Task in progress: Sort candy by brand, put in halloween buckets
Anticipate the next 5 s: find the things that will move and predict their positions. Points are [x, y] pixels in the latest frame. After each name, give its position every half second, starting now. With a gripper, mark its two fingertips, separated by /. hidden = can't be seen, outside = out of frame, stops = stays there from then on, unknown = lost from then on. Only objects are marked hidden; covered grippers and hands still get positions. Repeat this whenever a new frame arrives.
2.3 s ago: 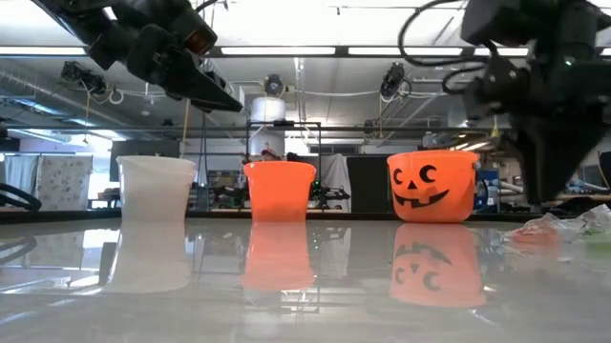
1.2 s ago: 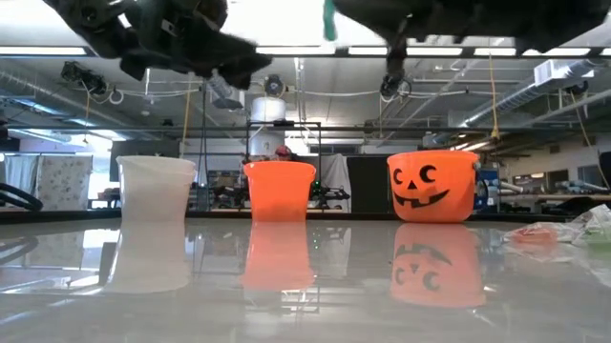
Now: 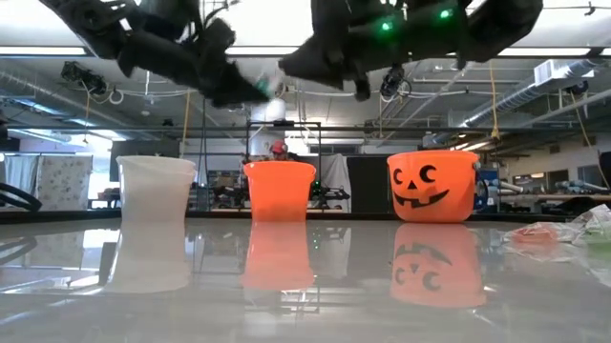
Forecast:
teal candy in clear wrapper: [267, 86] [203, 121] [170, 151] hidden hidden hidden hidden hidden hidden hidden hidden
red candy in clear wrapper: [537, 233] [537, 233] [537, 233] [537, 233] [534, 233] [429, 163] [336, 95] [311, 71] [310, 67] [310, 63] [306, 68]
robot's left gripper: [274, 95]/[274, 94] [202, 132]/[204, 132] [165, 147]/[174, 150] [240, 100]/[237, 99] [250, 61]/[242, 59] [251, 64]/[247, 59] [256, 62]/[254, 54] [269, 70]/[271, 64] [296, 60]/[295, 52] [300, 47]/[299, 44] [299, 52]/[299, 52]
robot's right gripper: [279, 62]/[284, 68] [287, 87]/[295, 93] [309, 90]/[317, 95] [475, 161]/[474, 169] [558, 226]/[541, 224] [493, 219]/[492, 219] [325, 87]/[325, 87] [313, 74]/[313, 74] [310, 68]/[310, 69] stops

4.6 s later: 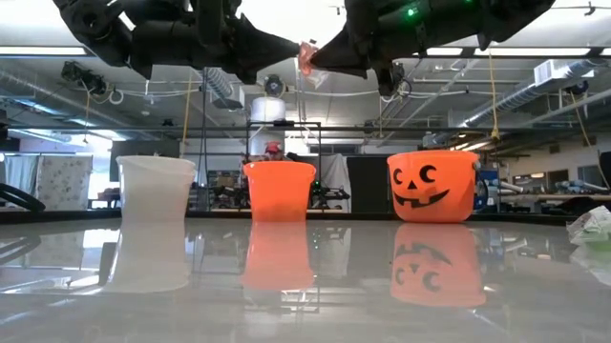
red candy in clear wrapper: [310, 63] [305, 70] [304, 100] [304, 131] [304, 162] [294, 92] [291, 65] [289, 65] [258, 107] [208, 129] [167, 149]
robot's left gripper: [300, 47]/[299, 46] [295, 54]/[295, 54] [269, 96]/[270, 95] [264, 94]/[267, 92] [264, 99]/[266, 96] [277, 59]/[276, 52] [284, 51]/[283, 38] [292, 45]/[292, 42] [262, 91]/[262, 91] [197, 106]/[198, 106] [160, 142]/[162, 142]
robot's right gripper: [309, 66]/[309, 66] [308, 70]/[310, 73] [315, 102]/[325, 113] [323, 224]/[332, 226] [302, 164]/[303, 164] [295, 88]/[295, 88] [291, 56]/[292, 56] [290, 55]/[291, 55] [305, 109]/[313, 110] [288, 118]/[296, 123] [284, 122]/[292, 130]

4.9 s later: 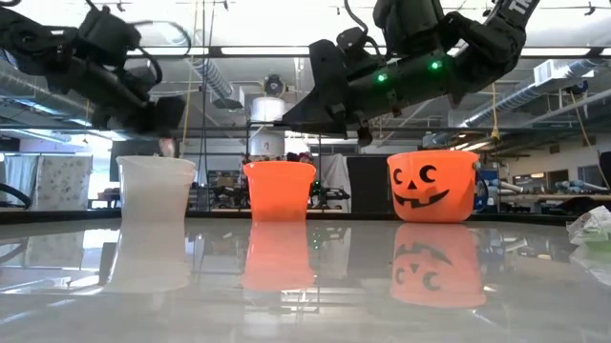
red candy in clear wrapper: [168, 148] [165, 154] [175, 160] stops
green candy in clear wrapper: [592, 227] [592, 227] [592, 227] [590, 224] [489, 219] [366, 127] [293, 73] [294, 75] [268, 90] [222, 115] [195, 130]
robot's left gripper: [171, 134]/[171, 134] [166, 144]/[176, 143] [206, 107]/[211, 102] [219, 66]/[214, 55] [223, 78]/[221, 69] [242, 92]/[241, 84] [268, 84]/[264, 79] [289, 77]/[287, 80] [293, 66]/[293, 66] [245, 91]/[245, 91] [183, 136]/[184, 136]
robot's right gripper: [284, 121]/[292, 128] [301, 141]/[313, 147] [446, 178]/[447, 182] outside/[599, 227] [502, 237]/[501, 236] [308, 93]/[308, 93] [293, 93]/[293, 93] [294, 96]/[294, 97] [293, 95]/[293, 95] [297, 98]/[302, 103] [298, 103]/[305, 110]

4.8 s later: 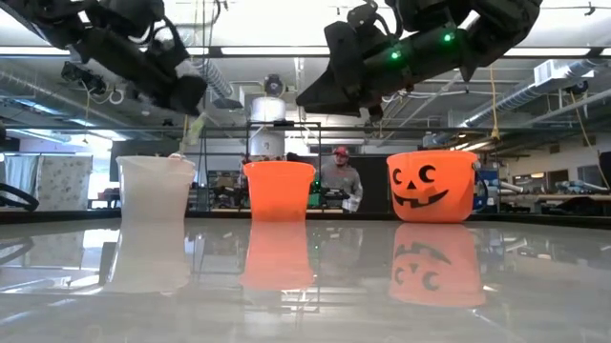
robot's left gripper: [201, 113]/[202, 113] [168, 148]/[168, 149] [168, 149]/[174, 151] [171, 106]/[176, 105] [167, 73]/[166, 66] [176, 81]/[173, 73] [164, 83]/[160, 75] [165, 80]/[159, 71] [168, 84]/[162, 74] stops
robot's right gripper: [297, 103]/[305, 110] [297, 102]/[305, 109] [300, 101]/[308, 109] [342, 87]/[350, 93] [383, 57]/[384, 59] [438, 48]/[437, 49] [435, 64]/[435, 64] [441, 66]/[440, 67] [455, 87]/[454, 88] [459, 79]/[459, 80] [461, 79]/[461, 79]

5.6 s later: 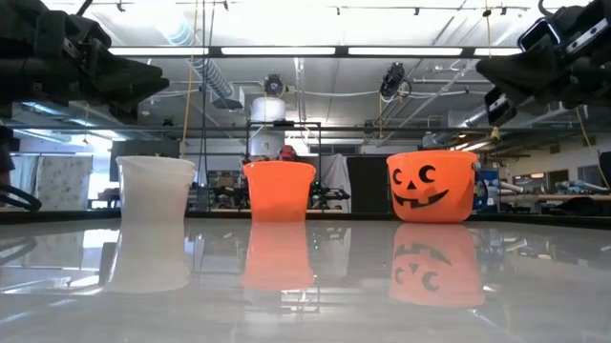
robot's left gripper: [168, 84]/[161, 74] [171, 87]/[166, 77] [173, 104]/[172, 97] [168, 91]/[167, 90] stops
robot's right gripper: [476, 67]/[476, 68] [482, 81]/[481, 82] [475, 91]/[475, 92] [487, 84]/[487, 85] [489, 90]/[488, 91] [488, 82]/[486, 84] stops

